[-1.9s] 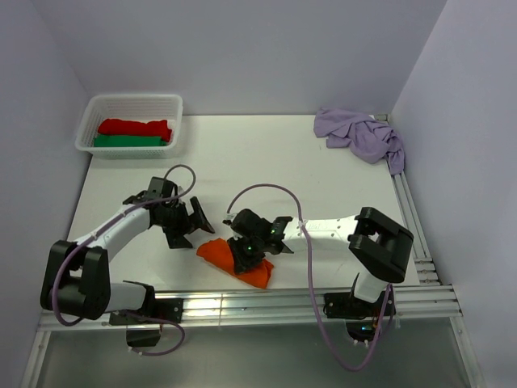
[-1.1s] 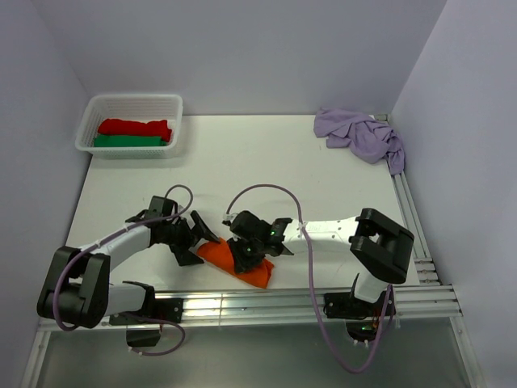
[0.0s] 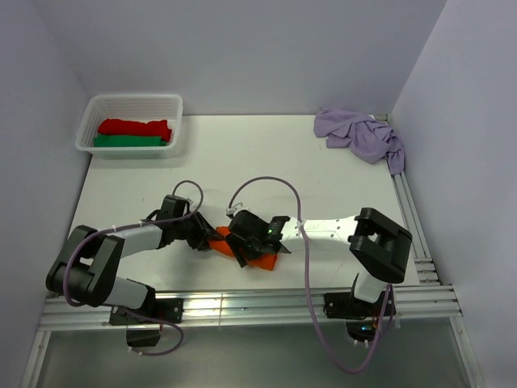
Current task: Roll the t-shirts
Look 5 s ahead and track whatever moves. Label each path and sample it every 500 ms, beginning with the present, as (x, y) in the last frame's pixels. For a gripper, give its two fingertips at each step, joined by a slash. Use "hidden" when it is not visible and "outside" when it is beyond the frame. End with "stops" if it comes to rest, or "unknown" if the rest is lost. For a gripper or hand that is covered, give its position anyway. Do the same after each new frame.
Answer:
orange rolled t-shirt: (242, 248) (242, 242) (242, 237) (241, 236) (241, 236) (241, 235) (239, 235) (239, 235) (233, 213) (210, 172) (197, 153)
robot's left gripper: (220, 243)/(223, 239) (222, 233)/(225, 230) (220, 230)/(224, 227) (219, 229)/(223, 225) (219, 229)/(222, 225) (218, 228)/(222, 225) (217, 228)/(221, 225) (219, 229)/(223, 225) (211, 214)/(215, 211) (190, 160)/(195, 157) (162, 133)/(166, 130)
robot's right gripper: (241, 260)/(258, 248) (258, 259)/(270, 250) (263, 260)/(273, 252) (259, 252)/(283, 247) (266, 243)/(281, 257) (260, 239)/(274, 254) (257, 241)/(269, 250) (261, 242)/(263, 243) (253, 224)/(255, 225) (229, 184)/(231, 184) (199, 147)/(201, 148)

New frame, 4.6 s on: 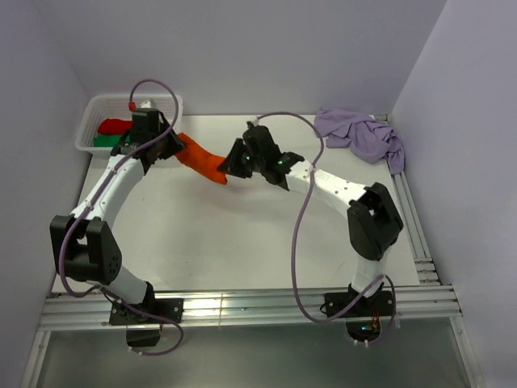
orange rolled t-shirt: (202, 159) (195, 151) (188, 143) (187, 139) (218, 153) (248, 167) (233, 155) stops
white plastic basket: (131, 124) (133, 125) (136, 126) (145, 130) (184, 149) (222, 169) (226, 171) (226, 169) (225, 163) stops
red rolled t-shirt: (135, 129) (137, 129) (140, 130) (149, 134) (185, 153) (221, 173) (225, 175) (225, 173) stops
green rolled t-shirt: (129, 141) (132, 142) (134, 142) (143, 146) (177, 166) (212, 185) (216, 188) (215, 185) (214, 180) stops
robot's left gripper: (178, 148)/(183, 145) (161, 130)/(164, 127) (165, 123)/(168, 120) (178, 139)/(181, 136) (231, 178)/(234, 175) (234, 158)/(238, 156) (212, 145)/(215, 142) (209, 138)/(212, 136) (210, 141)/(214, 138) (210, 145)/(213, 143) (210, 147)/(214, 146)
robot's right gripper: (218, 169)/(221, 170) (196, 146)/(198, 147) (193, 140)/(194, 141) (198, 143)/(200, 144) (243, 164)/(244, 165) (270, 176)/(272, 177) (249, 160)/(250, 161) (247, 156)/(248, 157) (250, 157)/(252, 158) (249, 160)/(251, 161) (249, 163)/(251, 163)

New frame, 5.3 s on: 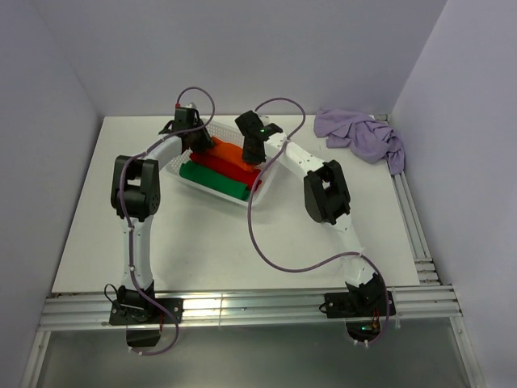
robot's left gripper: (211, 148)/(214, 146) (208, 148)/(215, 145) (208, 149)/(214, 145) (208, 149)/(214, 146) (207, 149)/(217, 144) (201, 147)/(214, 142) (192, 139)/(204, 134) (215, 142)/(225, 139) (214, 145)/(223, 142) (218, 152)/(225, 150) (218, 151)/(226, 148)
robot's right gripper: (249, 164)/(251, 164) (252, 158)/(258, 159) (249, 154)/(255, 156) (242, 156)/(245, 157) (244, 163)/(248, 164) (244, 163)/(248, 163) (244, 162)/(248, 162) (242, 159)/(246, 160) (236, 152)/(239, 153) (237, 159)/(239, 160) (238, 159)/(241, 159)

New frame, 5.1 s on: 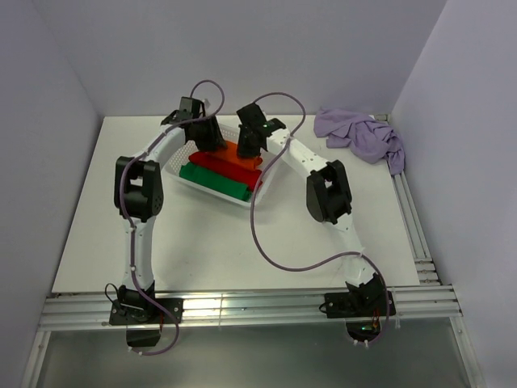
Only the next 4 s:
orange rolled t-shirt: (230, 154) (229, 152) (229, 152) (229, 152) (229, 152) (203, 141) (162, 124) (145, 119) (145, 119)
white plastic basket: (222, 163) (224, 163) (224, 162) (224, 162) (224, 162) (195, 150) (149, 131) (134, 128) (133, 128)
red rolled t-shirt: (225, 171) (225, 171) (225, 171) (225, 171) (225, 171) (200, 158) (159, 138) (143, 133) (142, 133)
green rolled t-shirt: (215, 181) (215, 181) (215, 181) (215, 181) (215, 181) (191, 169) (152, 150) (137, 145) (137, 145)
robot's left gripper: (216, 149)/(226, 146) (207, 148)/(215, 145) (199, 144)/(205, 141) (183, 132)/(198, 126) (175, 172)/(196, 162) (173, 190)/(193, 178) (171, 190)/(191, 177) (172, 193)/(190, 181) (173, 204)/(190, 194)
robot's right gripper: (239, 156)/(242, 156) (248, 161)/(250, 161) (250, 166)/(252, 166) (255, 144)/(265, 147) (289, 192)/(301, 196) (277, 192)/(289, 196) (229, 174)/(241, 178) (263, 190)/(284, 194) (283, 205)/(305, 206)

